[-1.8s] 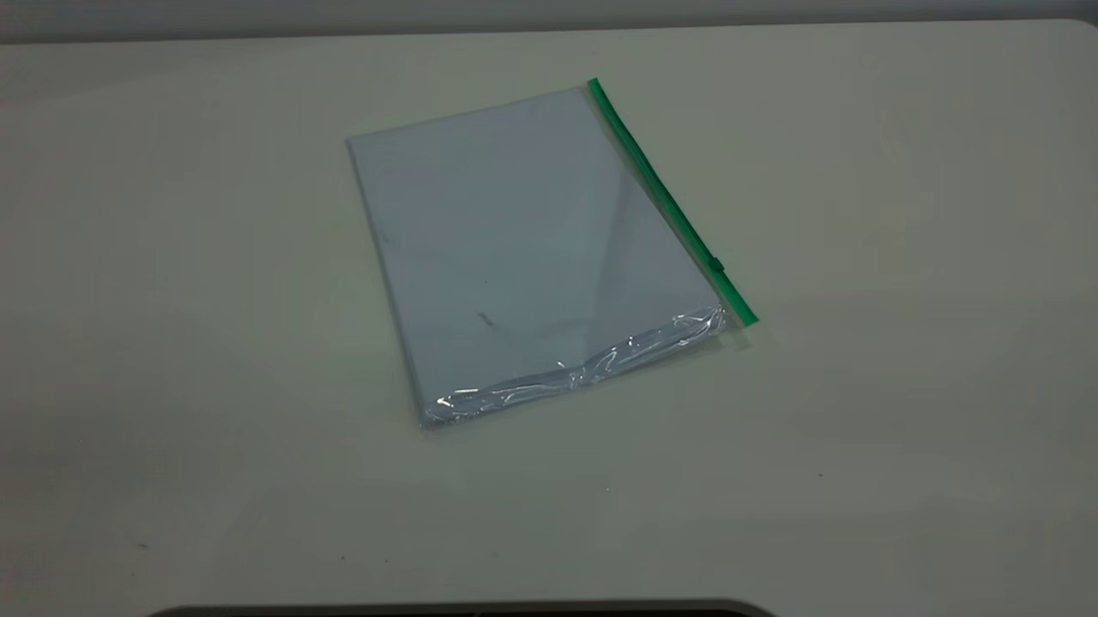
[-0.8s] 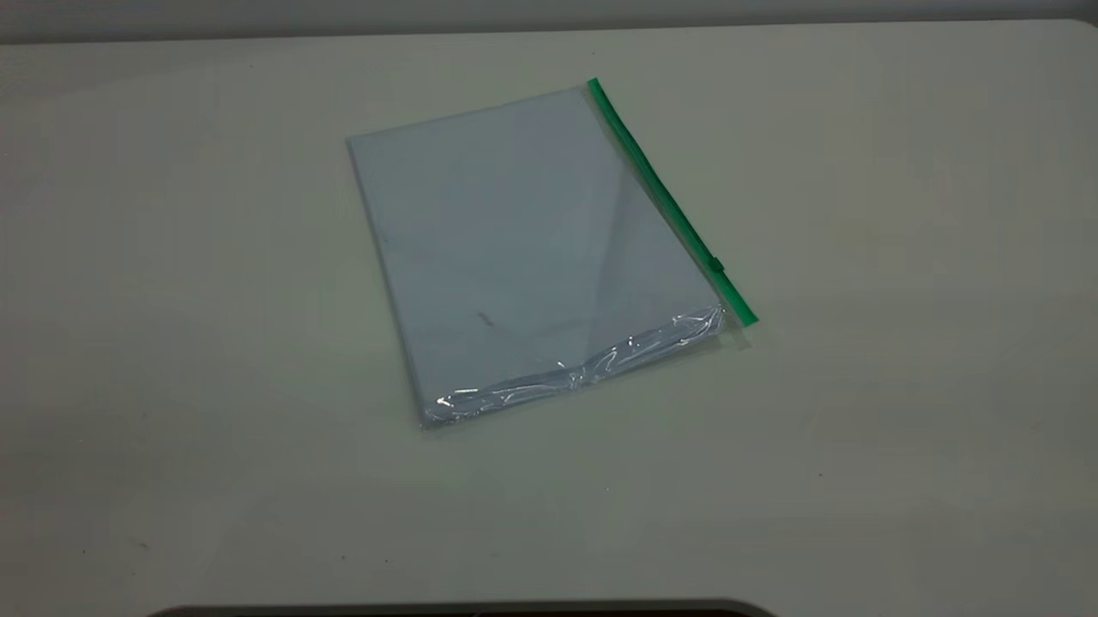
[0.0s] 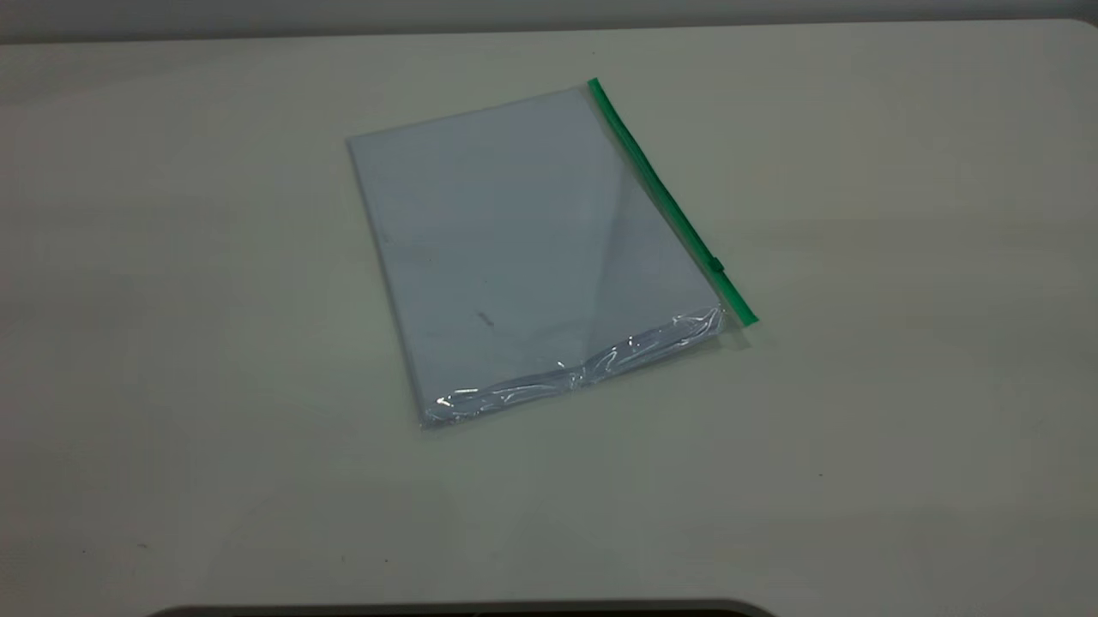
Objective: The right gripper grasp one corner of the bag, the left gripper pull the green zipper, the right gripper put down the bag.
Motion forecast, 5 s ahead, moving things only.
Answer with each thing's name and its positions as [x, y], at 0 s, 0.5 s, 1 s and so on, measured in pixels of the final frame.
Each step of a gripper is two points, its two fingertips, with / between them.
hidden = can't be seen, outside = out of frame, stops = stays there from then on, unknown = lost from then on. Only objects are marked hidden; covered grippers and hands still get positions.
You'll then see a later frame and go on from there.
clear plastic bag with green zipper: [530, 250] [530, 250] [530, 250] [530, 250] [530, 250] [530, 250] [530, 250] [530, 250] [535, 236] [519, 191] [502, 144]
robot's left gripper: outside outside outside outside outside/[298, 4] outside/[301, 2] outside/[300, 1] outside outside outside outside
robot's right gripper: outside outside [1030, 79]/outside [843, 185]/[903, 212] [750, 267]/[796, 300] [731, 295]/[773, 326] [704, 297]/[740, 329] [658, 305]/[688, 328] [674, 289]/[676, 290] [744, 107]/[747, 106] [644, 79]/[646, 76]

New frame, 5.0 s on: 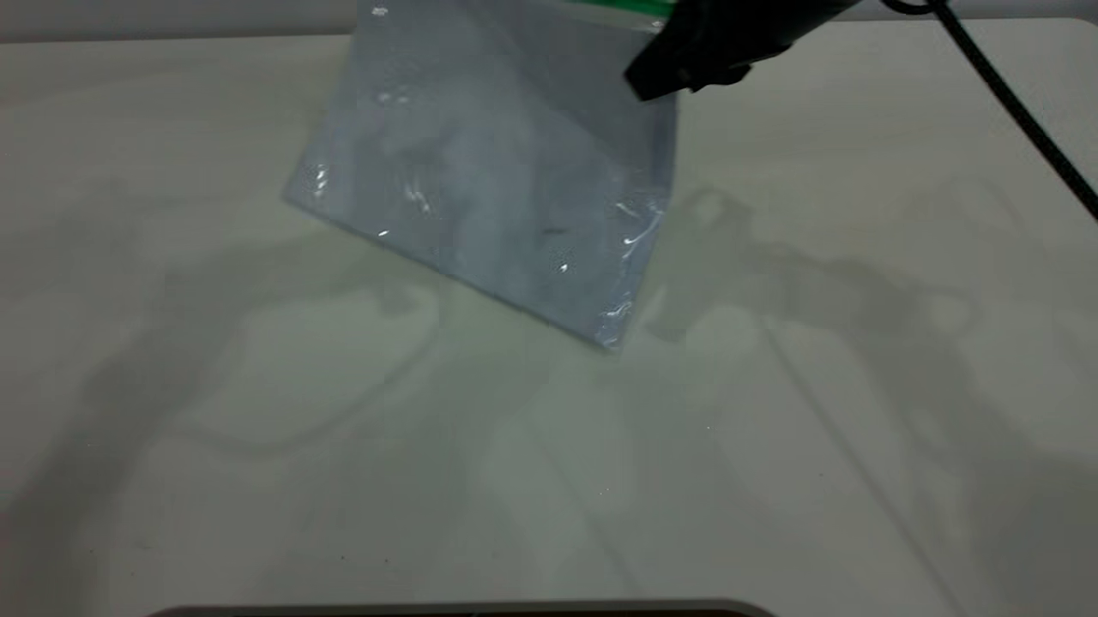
clear plastic bag with green zipper: [501, 141] [459, 193] [462, 262] [468, 279] [460, 267] [460, 267] [460, 267] [473, 252] [488, 234] [541, 220] [554, 221]
robot's left gripper: outside outside/[488, 16] outside/[500, 15] outside/[512, 32] [542, 18]/[540, 72] [564, 63]/[566, 100] [583, 61]/[585, 81] [577, 65]/[577, 69] [510, 47]/[511, 52] [404, 78]/[405, 81] [322, 99]/[322, 102]
robot's right gripper: [636, 79]/[638, 77] [601, 127]/[602, 125] [620, 182]/[621, 180] [625, 136]/[627, 134] [616, 133]/[617, 130] [615, 132]/[617, 130] [615, 132]/[617, 130] [612, 126]/[613, 124] [651, 88]/[653, 86] [722, 61]/[724, 60] [731, 58]/[733, 57]

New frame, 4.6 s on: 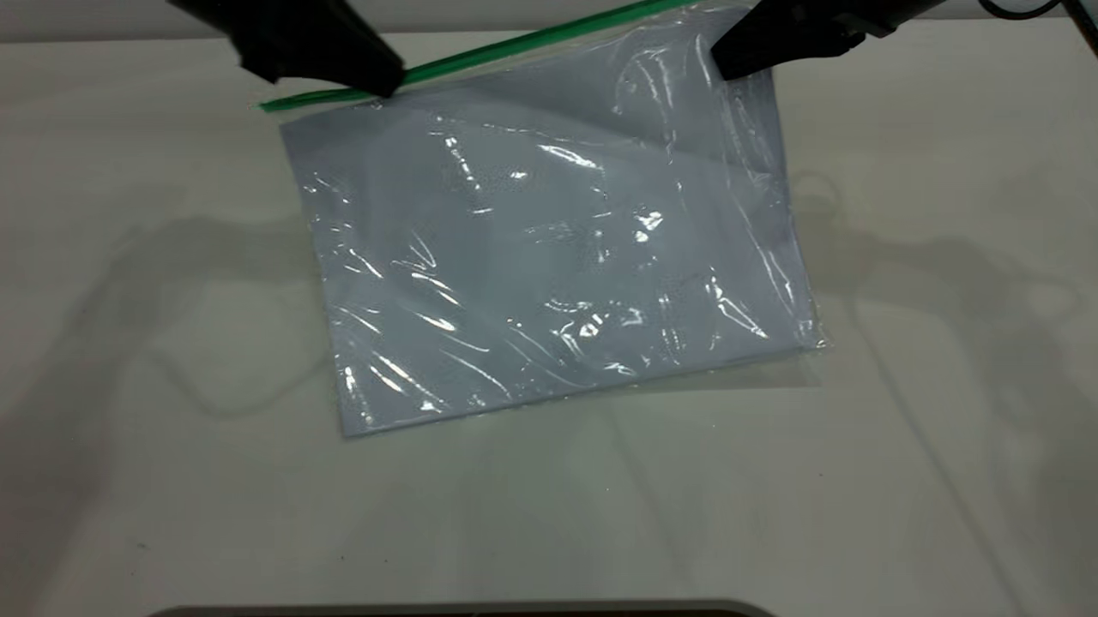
clear plastic bag with green zipper: [547, 219] [554, 221] [558, 222] [546, 265] [537, 297] stops
robot's left gripper: [391, 81]/[392, 84] [318, 102]/[319, 105] [301, 119]/[301, 122] [293, 102]/[297, 119] outside outside outside outside outside outside outside
robot's right gripper: [727, 59]/[729, 58] [731, 58]/[733, 57] [733, 59]/[735, 58] [739, 51]/[773, 44] outside outside outside outside outside outside outside

